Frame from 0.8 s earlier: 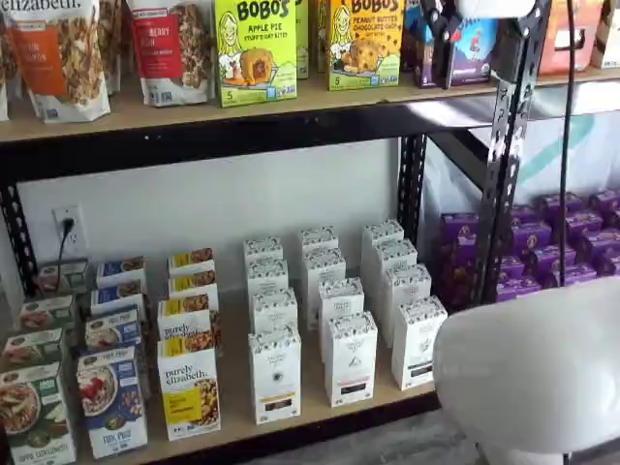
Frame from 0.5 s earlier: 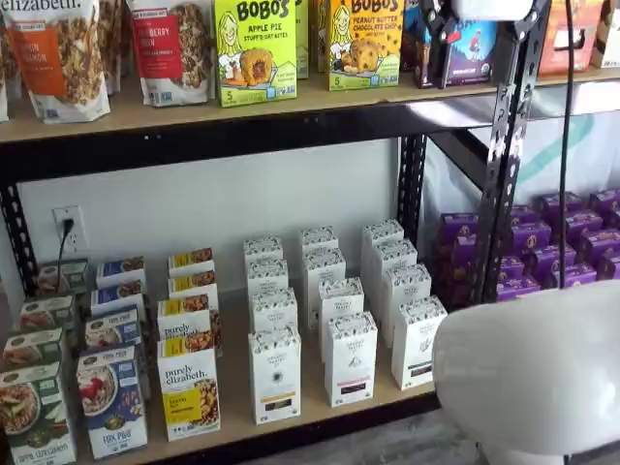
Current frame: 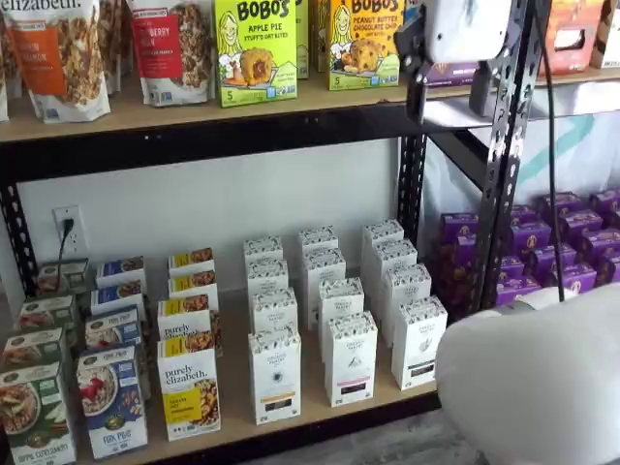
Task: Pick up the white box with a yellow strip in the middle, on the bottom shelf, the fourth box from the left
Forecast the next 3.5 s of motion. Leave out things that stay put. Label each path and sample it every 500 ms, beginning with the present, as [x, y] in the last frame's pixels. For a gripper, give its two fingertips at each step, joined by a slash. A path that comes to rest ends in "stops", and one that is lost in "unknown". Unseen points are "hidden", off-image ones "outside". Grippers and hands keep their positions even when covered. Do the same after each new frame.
gripper: [416, 117]/[474, 110] [394, 161]/[447, 153] [368, 202]/[419, 192] [330, 243]/[379, 232] [303, 272]/[349, 260] [290, 297]/[333, 289] [286, 313]/[327, 304] [281, 326]/[320, 316]

